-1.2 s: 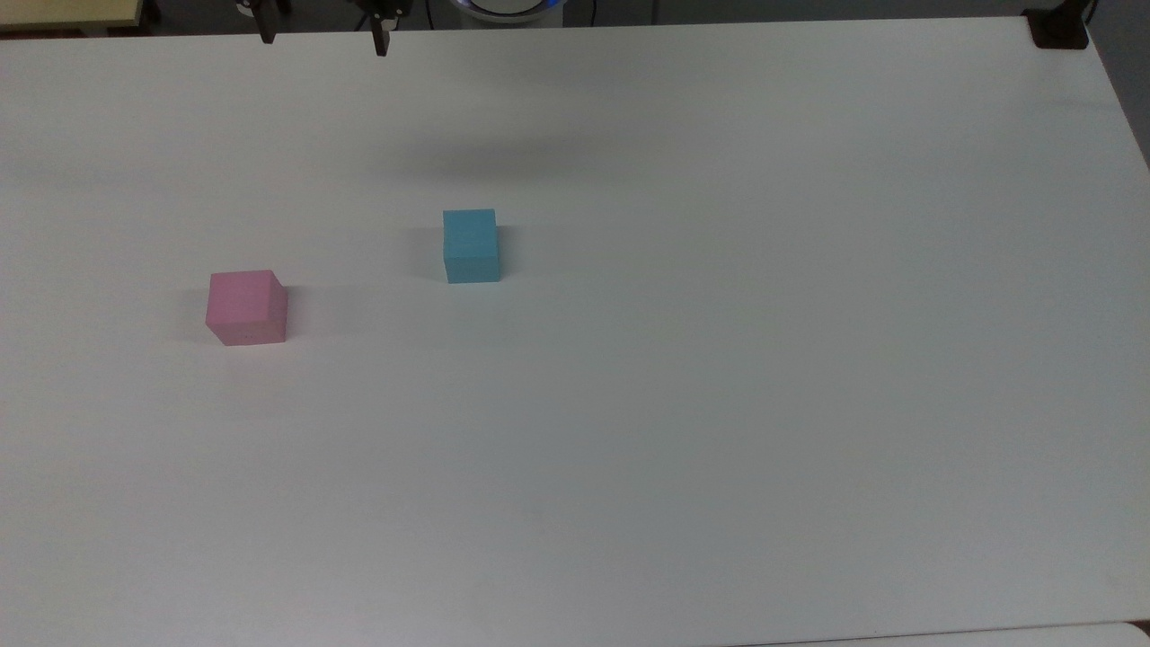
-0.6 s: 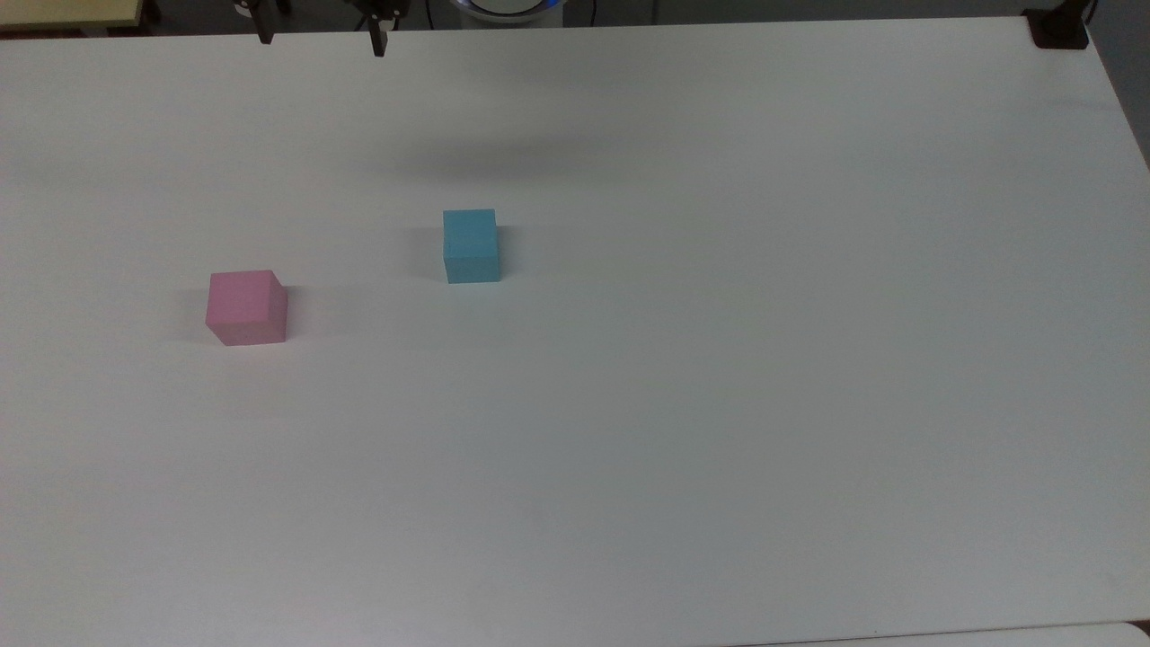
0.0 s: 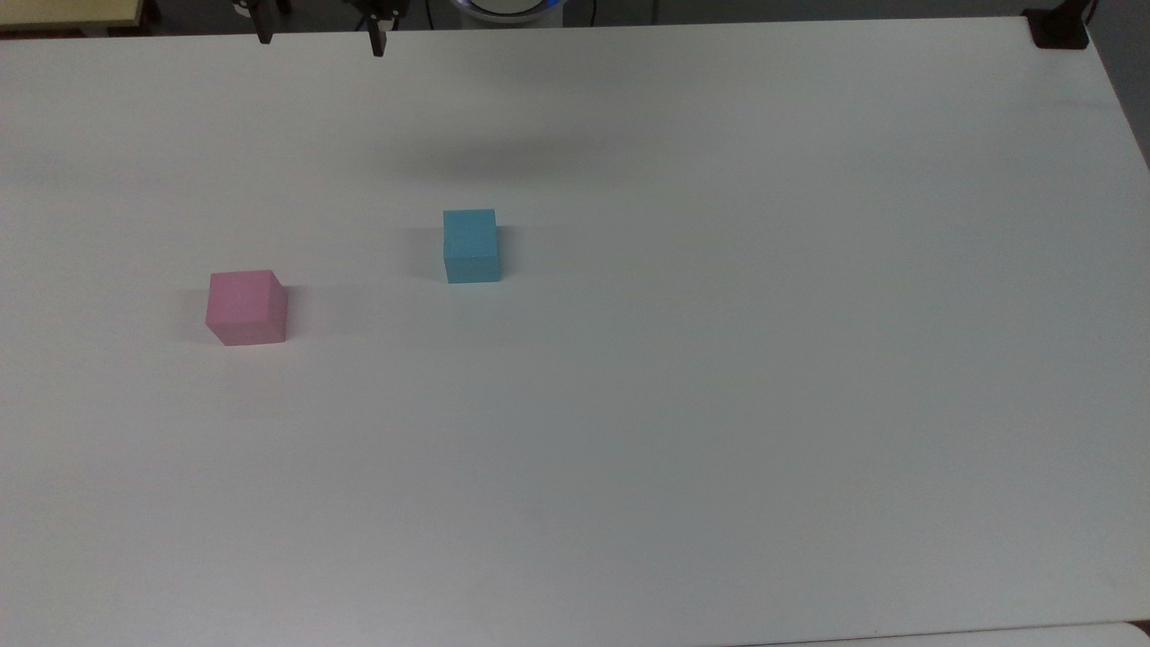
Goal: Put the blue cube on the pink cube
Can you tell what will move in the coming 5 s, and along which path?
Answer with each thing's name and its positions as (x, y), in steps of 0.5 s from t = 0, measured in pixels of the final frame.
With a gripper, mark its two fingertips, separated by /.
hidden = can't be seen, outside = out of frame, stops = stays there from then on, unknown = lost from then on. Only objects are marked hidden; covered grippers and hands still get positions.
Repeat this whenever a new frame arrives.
blue cube: (471, 246) (471, 246) (471, 246) (471, 246) (471, 246) (471, 246) (471, 246) (459, 249) (365, 227) (263, 230) (235, 261)
gripper: (266, 29)/(368, 37) (268, 36)/(370, 42) (290, 65)/(388, 57) (361, 140)/(446, 128) (406, 183)/(487, 178) (433, 223)/(511, 222) (439, 237)/(515, 237) (451, 245)/(497, 247) (349, 204)/(400, 208) (218, 220)/(269, 224) (217, 259)/(266, 263)

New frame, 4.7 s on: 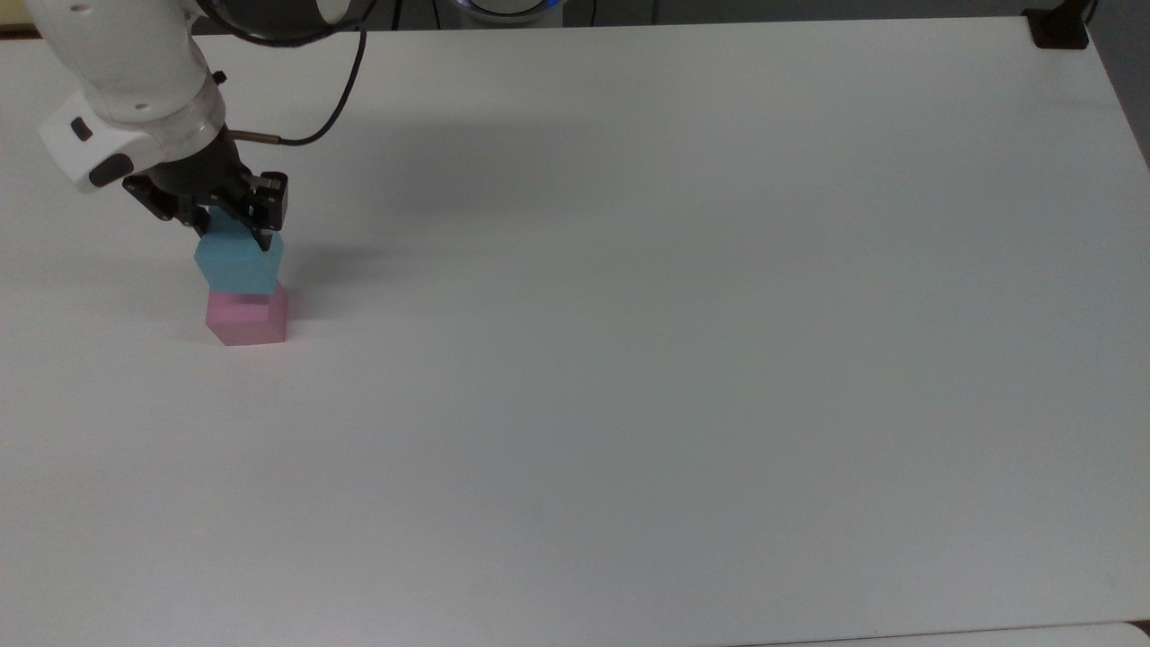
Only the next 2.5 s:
blue cube: (239, 250) (232, 269) (227, 283) stops
gripper: (216, 241)/(265, 245) (214, 267)/(262, 271) (180, 270)/(259, 278) (139, 243)/(226, 262) (186, 111)/(270, 137) (240, 36)/(331, 59)

